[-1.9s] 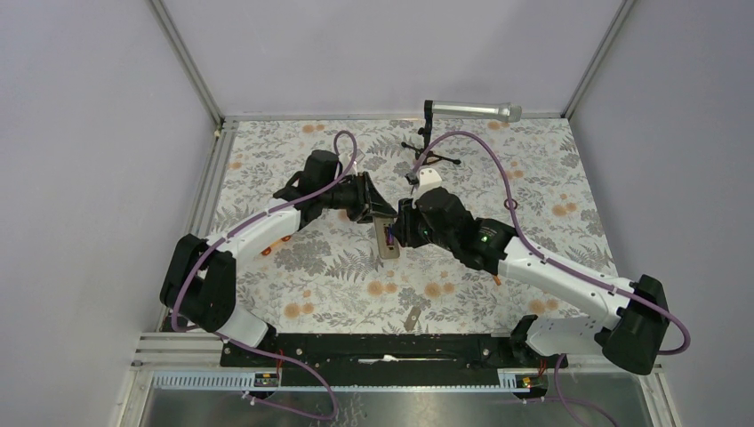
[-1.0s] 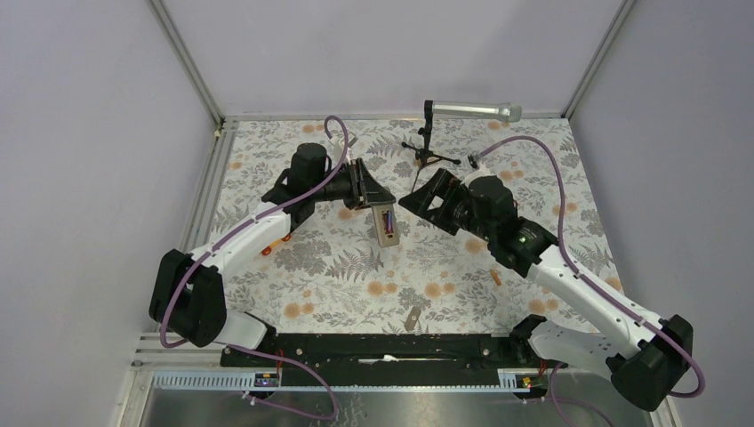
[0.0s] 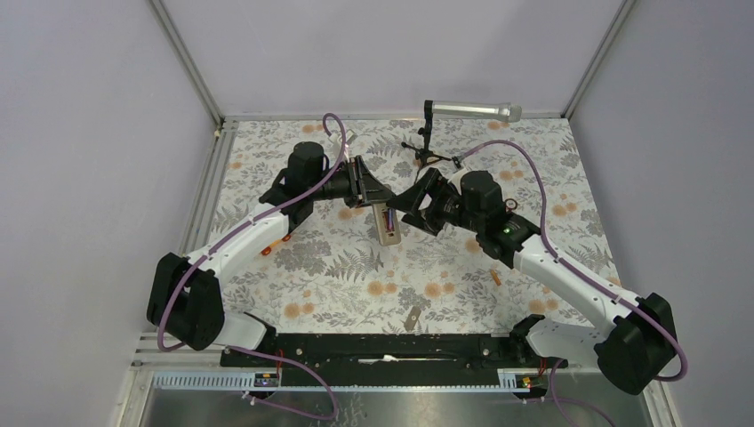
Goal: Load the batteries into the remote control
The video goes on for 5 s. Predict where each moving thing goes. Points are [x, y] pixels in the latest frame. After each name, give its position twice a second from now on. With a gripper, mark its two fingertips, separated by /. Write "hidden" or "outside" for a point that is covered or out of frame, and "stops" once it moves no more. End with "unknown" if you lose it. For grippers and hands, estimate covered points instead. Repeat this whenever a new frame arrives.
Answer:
beige remote control: [386, 222] [389, 212] [390, 207] [390, 205] [390, 203] [386, 204] [382, 205] [382, 212] [382, 212] [382, 214] [373, 212]
purple battery: [391, 219] [395, 210] [395, 206] [395, 204] [396, 202] [392, 203] [387, 204] [386, 212] [385, 213] [386, 215] [377, 211]
robot's left gripper: [392, 197]/[395, 195] [392, 185]/[395, 182] [391, 182]/[394, 178] [391, 180]/[394, 177] [391, 178]/[394, 175] [390, 178]/[393, 175] [387, 181]/[390, 178] [388, 187]/[392, 185] [388, 188]/[392, 186] [388, 191]/[392, 189] [380, 189]/[384, 187]
robot's right gripper: [388, 202]/[403, 216] [386, 200]/[397, 224] [387, 188]/[390, 216] [388, 186]/[387, 212] [386, 190]/[385, 209] [386, 192]/[386, 209] [392, 196]/[399, 213] [385, 204]/[397, 205] [379, 209]/[389, 207] [382, 214]/[388, 212] [386, 211]/[405, 206]

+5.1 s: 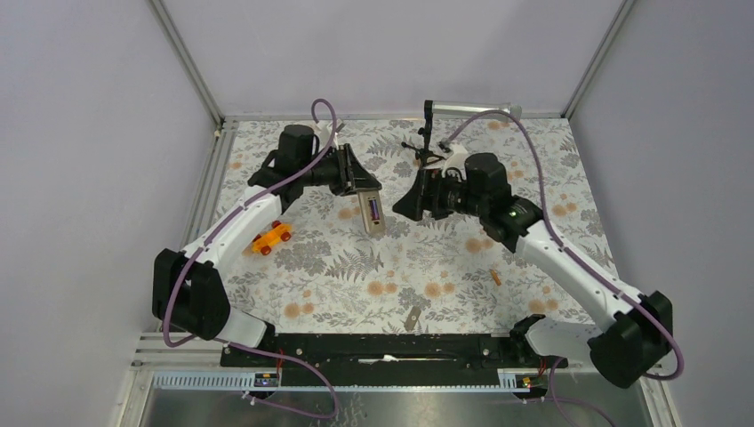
beige remote control: [371, 211] [356, 215] [354, 216] [354, 217] [355, 216] [356, 215] [357, 215] [377, 228] [393, 234] [398, 232] [399, 230]
purple battery: [376, 210] [361, 215] [359, 216] [358, 217] [359, 216] [360, 215] [361, 215] [381, 228] [396, 236] hidden hidden
orange battery: [496, 277] [496, 277] [496, 277] [493, 278] [489, 278] [487, 278] [482, 276] [441, 243] [407, 229] [399, 238] [398, 236]
robot's left gripper: [376, 187]/[379, 185] [359, 192]/[364, 190] [357, 194]/[361, 192] [359, 193]/[362, 191] [358, 192]/[362, 190] [359, 191]/[363, 189] [360, 191]/[363, 189] [385, 207]/[388, 205] [402, 214]/[405, 211] [405, 211]/[408, 208] [406, 207]/[409, 204]
robot's right gripper: [394, 207]/[416, 203] [476, 252]/[506, 263] [479, 264]/[508, 279] [486, 272]/[497, 278] [482, 270]/[494, 278] [486, 275]/[492, 279] [485, 277]/[487, 278] [441, 234]/[443, 235] [404, 224]/[405, 224] [396, 236]/[398, 236] [395, 234]/[398, 234]

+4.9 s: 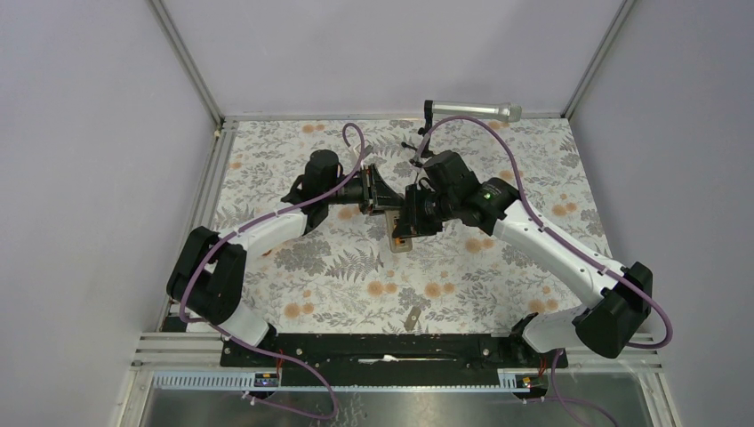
beige remote control: [399, 230] [399, 230] [399, 230] [399, 230] [399, 229] [397, 225] [391, 203] [389, 186] [387, 184] stops
purple battery: hidden hidden hidden [404, 231] [403, 230] [401, 226] [396, 203] [393, 184] [391, 181] stops
orange battery: [398, 236] [399, 236] [399, 236] [399, 234] [399, 231] [397, 228] [391, 204] [388, 186] [386, 182] stops
robot's left gripper: [406, 207]/[409, 204] [406, 207]/[409, 204] [406, 208]/[408, 205] [406, 208]/[408, 205] [405, 207]/[408, 204] [403, 204]/[405, 201] [397, 178]/[398, 174] [393, 163]/[391, 157] [391, 161]/[389, 155] stops
robot's right gripper: [395, 235]/[397, 235] [396, 233]/[398, 233] [398, 234]/[400, 234] [393, 231]/[399, 231] [392, 225]/[403, 226] [388, 218]/[414, 219] [392, 214]/[417, 218] [389, 185]/[403, 188] [391, 186]/[398, 189] [389, 182]/[394, 185] [385, 187]/[390, 190]

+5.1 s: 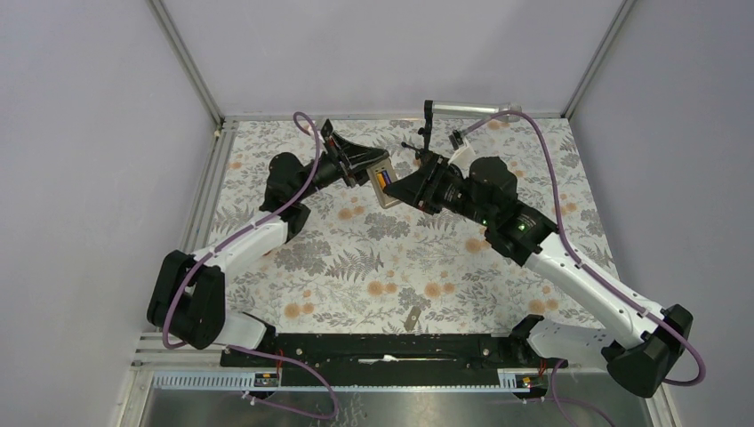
beige remote control: [384, 182] [375, 195] [369, 198] [344, 196] [317, 199] stops
purple battery: [388, 179] [378, 193] [372, 197] [349, 196] [322, 199] stops
orange battery: [382, 180] [374, 195] [368, 198] [344, 198] [318, 200] stops
gray battery cover: [412, 318] [412, 318] [412, 318] [412, 318] [412, 318] hidden hidden hidden hidden hidden [395, 284]
robot's left gripper: [391, 158]/[389, 152] [383, 165]/[385, 163] [382, 174]/[383, 173] [348, 168]/[351, 166] [309, 170]/[314, 167] [307, 177]/[311, 174] stops
robot's right gripper: [384, 188]/[390, 191] [381, 193]/[400, 197] [378, 198]/[396, 195] [400, 228]/[423, 224] [400, 312]/[411, 303] [402, 331]/[407, 325] [403, 328]/[407, 322] [401, 328]/[405, 322] [404, 331]/[408, 325] [405, 324]/[405, 324] [390, 270]/[390, 270]

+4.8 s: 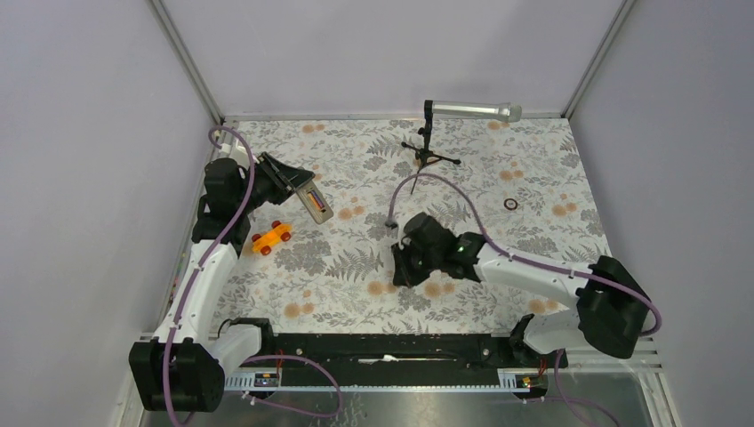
gray battery cover: [397, 287] [392, 279] [392, 275] [399, 277] [406, 277] [411, 274] [415, 269] [419, 263] [419, 263] [421, 271] [419, 285]
robot's right gripper: [395, 283]/[395, 283] [386, 268]/[386, 268] [388, 271]/[388, 271] [398, 273]/[398, 273] [407, 270]/[407, 270] [415, 265]/[416, 266] [421, 250]/[426, 255] [439, 239]/[449, 241] [422, 246]/[427, 247] [428, 262]/[431, 262] [425, 290]/[429, 290]

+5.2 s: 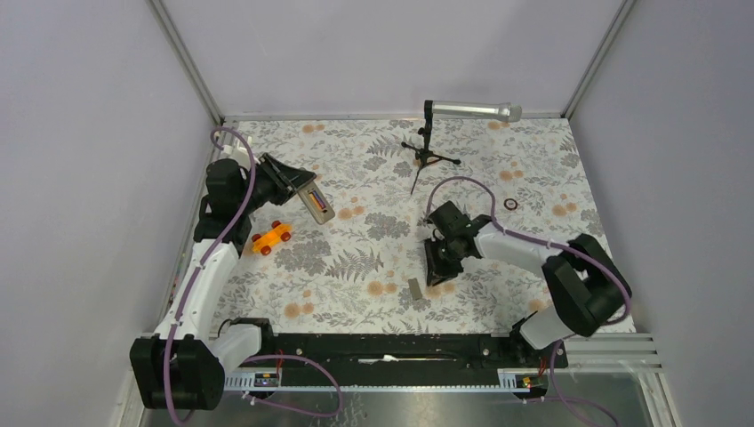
beige remote control: [315, 202] [312, 203] [312, 204] [312, 204] [337, 216] [358, 223] [370, 224] [373, 225] [372, 227] stops
purple battery: [319, 201] [317, 202] [317, 203] [317, 203] [341, 216] hidden hidden hidden hidden hidden hidden
orange battery: [315, 203] [313, 205] [312, 205] [312, 205] [337, 217] [358, 224] [371, 225] [375, 225] hidden hidden hidden
gray battery cover: [415, 289] [415, 289] [415, 289] [416, 291] [402, 260] [389, 240] [381, 231] stops
robot's left gripper: [310, 177]/[313, 174] [308, 179]/[311, 175] [307, 180]/[311, 176] [307, 180]/[311, 176] [336, 190]/[340, 187] [378, 199]/[382, 198] [379, 198]/[383, 198] [379, 196]/[383, 196] [378, 198]/[381, 198] [378, 201]/[382, 201] [382, 203]/[385, 202]
robot's right gripper: [428, 283]/[432, 283] [410, 288]/[431, 284] [407, 295]/[424, 290] [414, 295]/[422, 292] [406, 269]/[414, 266] [384, 244]/[391, 239] [379, 234]/[387, 230] [376, 233]/[384, 229] [374, 235]/[382, 232] stops

